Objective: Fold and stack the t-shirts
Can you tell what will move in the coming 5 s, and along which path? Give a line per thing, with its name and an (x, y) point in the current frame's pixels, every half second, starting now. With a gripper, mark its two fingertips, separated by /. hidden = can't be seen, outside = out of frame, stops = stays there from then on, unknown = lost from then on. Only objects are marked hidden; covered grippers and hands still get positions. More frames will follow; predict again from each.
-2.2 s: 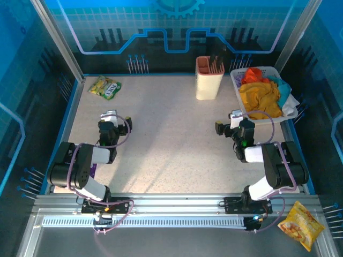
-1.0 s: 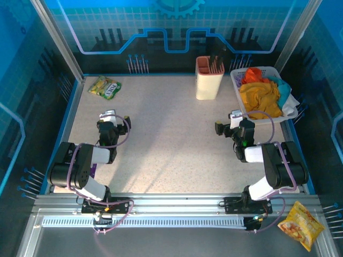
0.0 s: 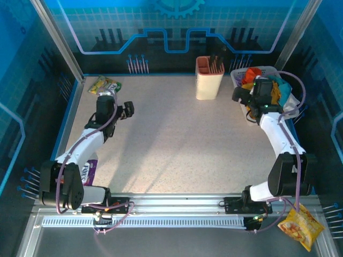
mustard yellow t-shirt: (260, 100) (260, 100) (259, 100) (259, 100) (258, 98) (251, 110) (223, 121) (189, 134) (169, 142) stops
robot's left gripper: (110, 108)/(129, 105) (117, 118)/(133, 114) (118, 127)/(134, 123) (120, 128)/(136, 124) (122, 128)/(137, 123) (127, 127)/(141, 121) (129, 128)/(142, 121) (122, 125)/(137, 119) (125, 135)/(139, 129) (133, 141)/(146, 135) (133, 143)/(145, 137)
robot's right gripper: (238, 93)/(257, 99) (251, 98)/(266, 108) (256, 106)/(266, 112) (260, 109)/(261, 110) (270, 96)/(270, 96) (253, 93)/(254, 93) (209, 103)/(210, 103) (161, 121)/(163, 120) (161, 122)/(179, 117) (199, 129)/(213, 130) (200, 140)/(210, 142)

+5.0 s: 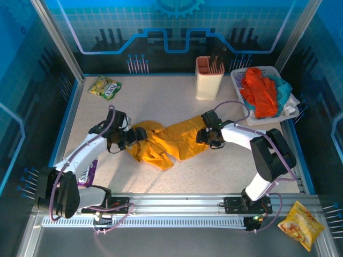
mustard yellow t-shirt: (169, 142) (173, 141) (177, 140) (177, 141) (177, 141) (177, 141) (178, 140) (177, 130) (181, 119) (180, 119) (170, 134)
robot's left gripper: (133, 143)/(145, 137) (133, 152)/(145, 147) (129, 132)/(141, 128) (149, 125)/(159, 121) (156, 125)/(165, 123) (156, 127)/(164, 125) (162, 111)/(163, 111) (159, 109)/(160, 109) (152, 66)/(152, 66) (134, 93)/(134, 93) (115, 129)/(123, 127)
robot's right gripper: (200, 140)/(210, 142) (213, 139)/(214, 139) (223, 142)/(224, 143) (216, 142)/(229, 146) (216, 142)/(228, 147) (214, 143)/(226, 147) (217, 140)/(219, 141) (217, 137)/(217, 137) (216, 111)/(216, 112) (222, 116)/(222, 116) (207, 161)/(212, 161)

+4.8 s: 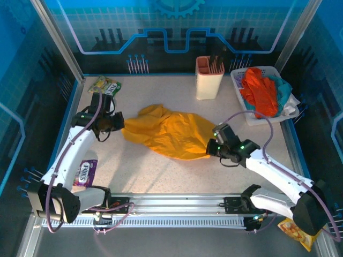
mustard yellow t-shirt: (169, 132) (171, 136) (172, 139) (171, 139) (164, 141) (160, 146) (160, 146) (160, 145) (161, 145) (162, 141) (163, 137)
robot's left gripper: (120, 123)/(121, 123) (116, 127)/(127, 124) (123, 130)/(134, 126) (122, 132)/(134, 128) (123, 130)/(135, 126) (125, 128)/(136, 124) (125, 127)/(137, 123) (138, 120)/(148, 118) (155, 112)/(162, 111) (154, 112)/(154, 112) (137, 115)/(137, 115)
robot's right gripper: (209, 147)/(210, 147) (209, 149)/(226, 153) (218, 143)/(231, 149) (217, 133)/(217, 133) (177, 153)/(177, 153) (179, 157)/(190, 150) (174, 171)/(179, 167) (170, 174)/(176, 171) (182, 166)/(182, 166) (202, 152)/(202, 152) (216, 134)/(217, 134)

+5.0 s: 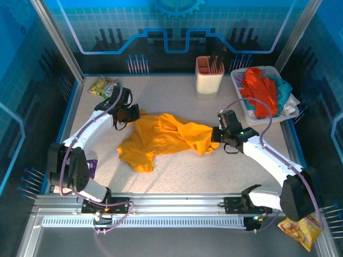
mustard yellow t-shirt: (163, 137) (165, 145) (166, 148) (166, 148) (165, 148) (166, 147) (167, 140) (169, 134) (171, 128) (166, 120) (164, 116)
robot's left gripper: (136, 116)/(136, 116) (135, 128)/(135, 128) (132, 138)/(134, 137) (124, 133)/(133, 129) (121, 127)/(131, 123) (128, 121)/(137, 116) (135, 111)/(143, 108) (141, 118)/(141, 118) (131, 88)/(131, 88) (129, 65)/(132, 65) (121, 91)/(135, 87)
robot's right gripper: (216, 134)/(217, 134) (178, 172)/(180, 169) (185, 165)/(193, 161) (186, 183)/(192, 180) (189, 183)/(192, 181) (198, 170)/(198, 170) (208, 156)/(208, 156) (217, 138)/(217, 138) (233, 105)/(234, 105) (228, 86)/(229, 86) (212, 103)/(231, 104)

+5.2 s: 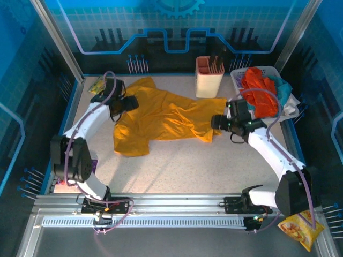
mustard yellow t-shirt: (165, 115) (165, 115) (165, 115) (165, 115) (165, 115) (166, 115) (166, 115) (166, 115) (170, 118) (177, 125) (178, 131)
robot's left gripper: (121, 110)/(134, 105) (126, 148)/(139, 144) (130, 151)/(138, 148) (135, 153)/(135, 153) (132, 152)/(132, 152) (134, 148)/(134, 148) (135, 147)/(135, 147) (135, 146)/(135, 146) (129, 144)/(129, 144) (126, 143)/(126, 143) (127, 148)/(127, 148)
robot's right gripper: (215, 121)/(231, 123) (204, 138)/(216, 139) (204, 139)/(209, 140) (208, 116)/(208, 116) (210, 108)/(223, 115) (213, 132)/(224, 138) (213, 128)/(221, 133) (214, 123)/(215, 124) (226, 125)/(227, 125) (237, 152)/(237, 153) (236, 158)/(236, 158)

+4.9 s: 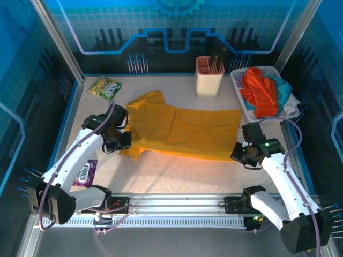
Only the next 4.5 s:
mustard yellow t-shirt: (178, 130) (177, 135) (174, 142) (173, 143) (173, 143) (173, 143) (172, 142) (172, 139) (173, 136) (174, 134)
robot's left gripper: (126, 147)/(126, 147) (127, 161)/(128, 161) (120, 161)/(132, 162) (131, 117)/(141, 116) (146, 91)/(156, 91) (156, 104)/(164, 104) (152, 100)/(152, 100) (147, 85)/(147, 85) (150, 79)/(163, 80) (130, 108)/(143, 105)
robot's right gripper: (236, 157)/(236, 157) (231, 164)/(232, 164) (228, 164)/(238, 167) (215, 143)/(231, 147) (207, 140)/(222, 143) (206, 139)/(221, 142) (206, 143)/(220, 146) (207, 144)/(220, 148) (208, 144)/(221, 148) (212, 144)/(226, 148)

